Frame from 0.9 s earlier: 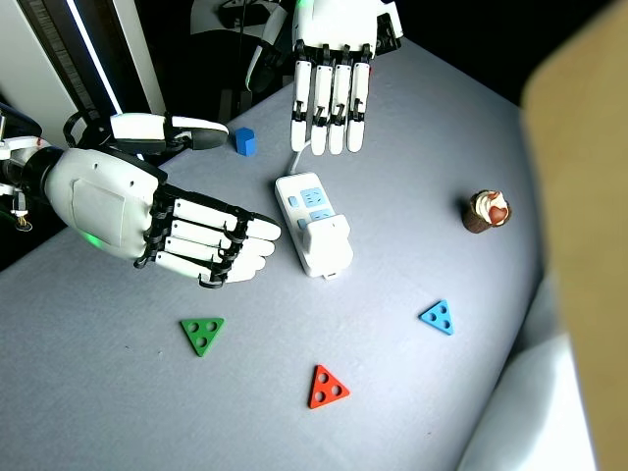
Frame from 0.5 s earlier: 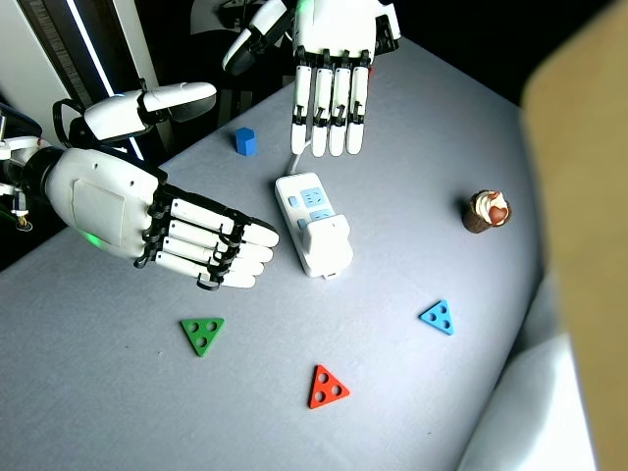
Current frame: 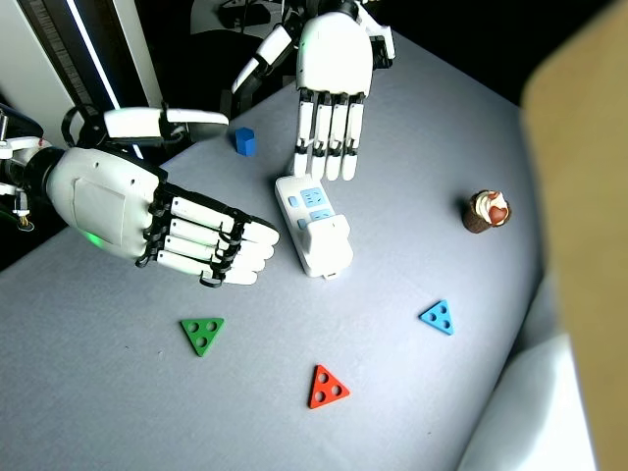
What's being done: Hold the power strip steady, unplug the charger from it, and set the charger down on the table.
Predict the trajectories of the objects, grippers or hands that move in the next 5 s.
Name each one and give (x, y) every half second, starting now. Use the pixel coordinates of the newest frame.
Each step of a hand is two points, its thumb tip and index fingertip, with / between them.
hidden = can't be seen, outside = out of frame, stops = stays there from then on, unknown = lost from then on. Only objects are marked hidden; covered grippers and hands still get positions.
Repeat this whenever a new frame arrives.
white charger: (327, 236) (327, 236) (327, 236) (327, 236) (327, 236) (327, 236) (327, 236) (327, 236) (326, 234) (333, 211) (337, 198)
left robot hand: (226, 124)/(277, 235) (232, 175)/(287, 249) (259, 187)/(308, 268) (276, 191)/(323, 268) (292, 195)/(336, 266) (303, 205)/(344, 270) (314, 213)/(353, 267) (320, 218)/(354, 258) (318, 219)/(346, 248) (320, 202)/(353, 225) (313, 194)/(345, 209)
right robot hand: (237, 96)/(299, 176) (226, 113)/(284, 195) (231, 124)/(286, 203) (231, 127)/(286, 204) stops

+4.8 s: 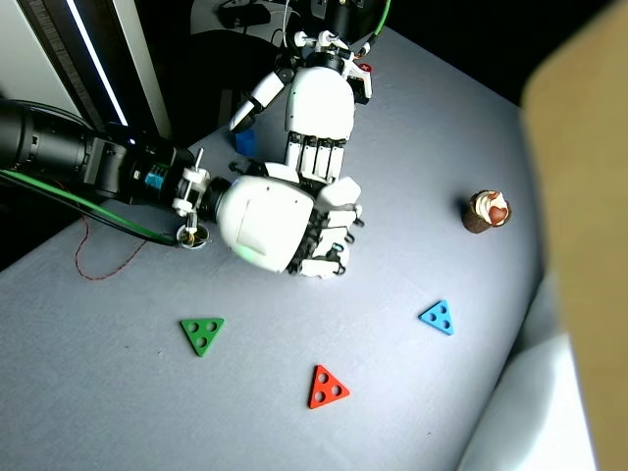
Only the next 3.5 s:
white charger: (337, 198) hidden hidden hidden hidden (207, 201) stops
left robot hand: (322, 191)/(357, 211) (300, 198)/(326, 207) (278, 204)/(294, 202) (261, 197)/(290, 197) (245, 191)/(290, 195) (158, 76)/(269, 107) (117, 66)/(228, 88) (107, 58)/(217, 66)
right robot hand: (233, 130)/(286, 204) (232, 130)/(285, 204) (232, 130)/(285, 204) (232, 130)/(285, 204) (232, 130)/(285, 204) (233, 128)/(286, 203) (238, 118)/(293, 197) (238, 105)/(308, 189)

